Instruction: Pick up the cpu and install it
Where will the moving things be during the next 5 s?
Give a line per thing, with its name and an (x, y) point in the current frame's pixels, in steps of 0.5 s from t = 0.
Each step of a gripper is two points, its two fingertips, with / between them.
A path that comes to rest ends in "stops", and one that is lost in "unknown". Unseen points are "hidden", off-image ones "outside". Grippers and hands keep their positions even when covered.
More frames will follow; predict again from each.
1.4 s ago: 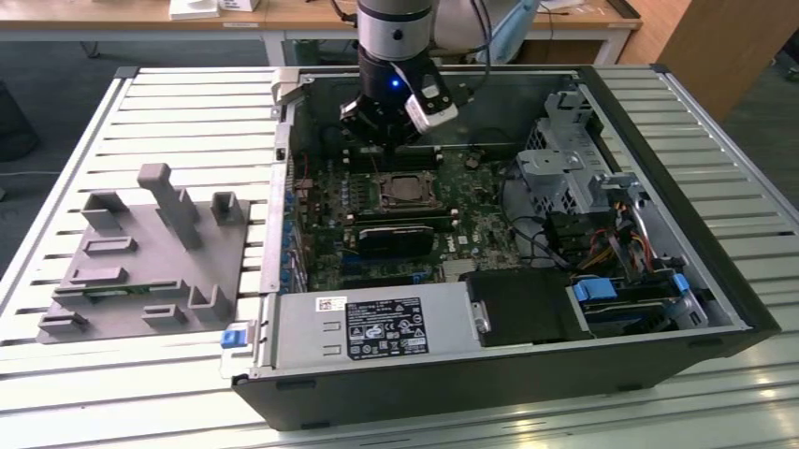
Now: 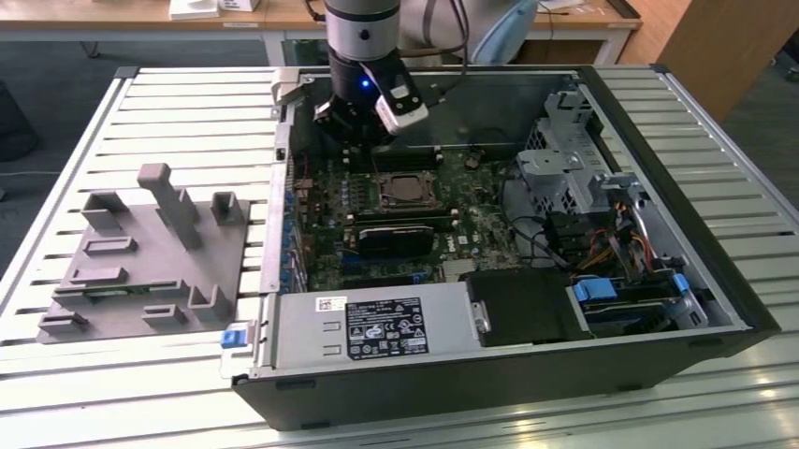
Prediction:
metal CPU socket lever: (375, 163) (375, 163) (375, 163) (375, 163) (375, 163) (377, 161) (384, 161) (397, 163) stops
gripper: (367, 181)/(366, 181) (363, 180)/(363, 180) (361, 176)/(360, 176) (359, 172)/(359, 172) (359, 170)/(359, 170) (363, 169)/(363, 170) (375, 169)/(375, 169) (389, 168)/(388, 168) stops

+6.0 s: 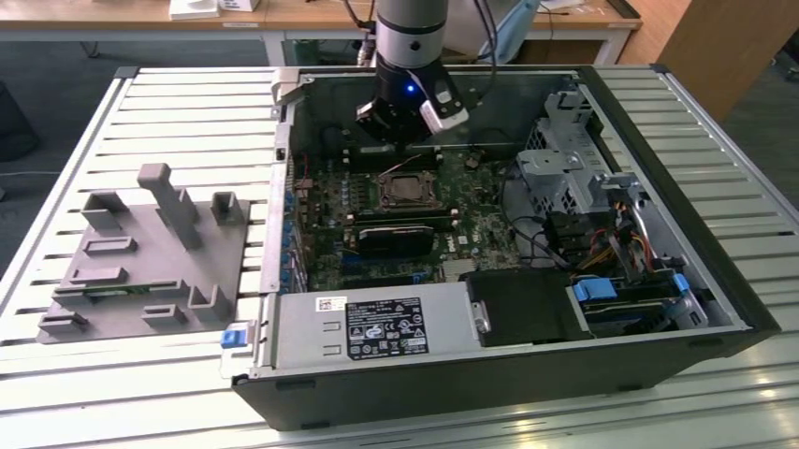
gripper: (398, 174)/(398, 174) (400, 175)/(400, 175) (403, 175)/(403, 175) (406, 176)/(406, 176) (408, 177)/(408, 177) stops

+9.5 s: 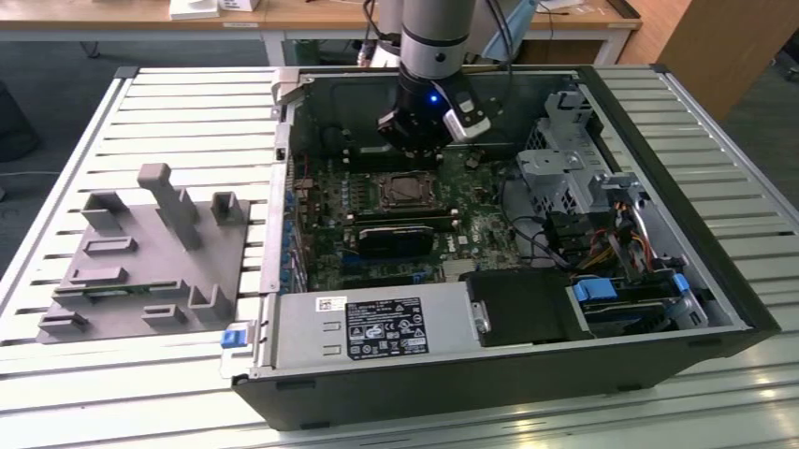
gripper: (416, 180)/(416, 180) (417, 181)/(416, 181) (417, 183)/(417, 183) (417, 182)/(417, 182) (418, 175)/(418, 175) (418, 173)/(418, 173) (420, 178)/(419, 178) (421, 185)/(421, 185) (423, 192)/(423, 192) (424, 196)/(424, 196) (425, 200)/(424, 200)

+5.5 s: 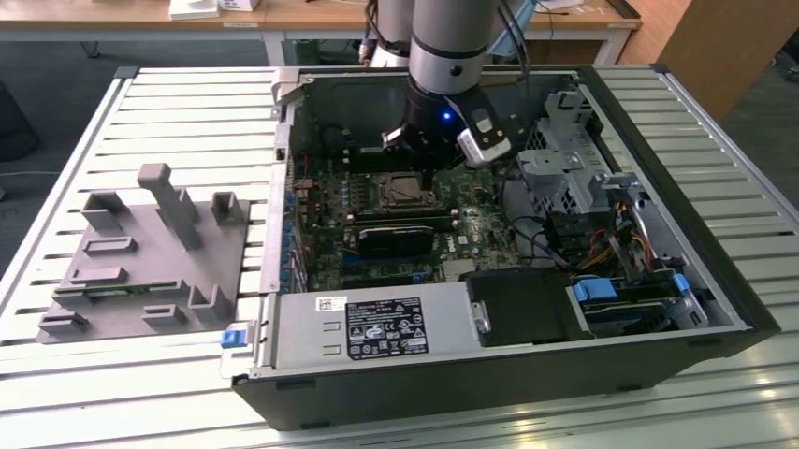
gripper: (425, 202)/(425, 202) (426, 205)/(425, 205) (424, 207)/(424, 207) (420, 210)/(419, 210) (414, 213)/(414, 213) (411, 216)/(411, 216) (405, 217)/(405, 217) (405, 219)/(404, 219) (404, 220)/(404, 220) (401, 221)/(400, 221) (397, 224)/(396, 224)

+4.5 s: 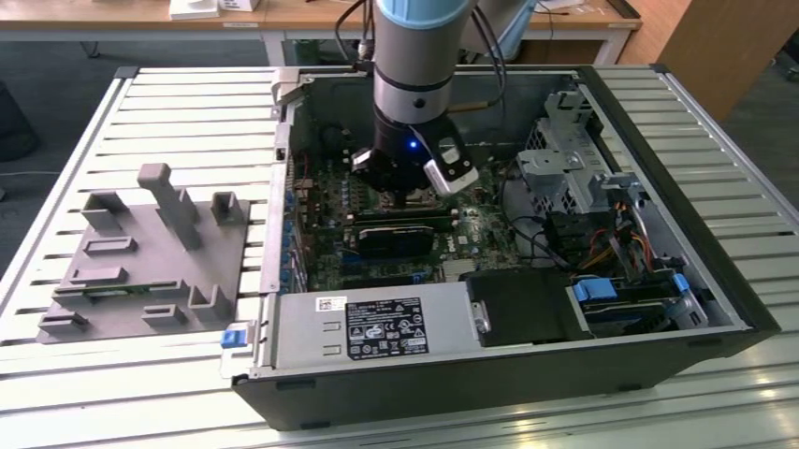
gripper: (401, 221)/(400, 221) (397, 224)/(396, 224) (394, 224)/(393, 224) (393, 225)/(393, 225) (392, 226)/(392, 226) (391, 227)/(391, 227) (389, 226)/(388, 226) (387, 223)/(387, 223) stops

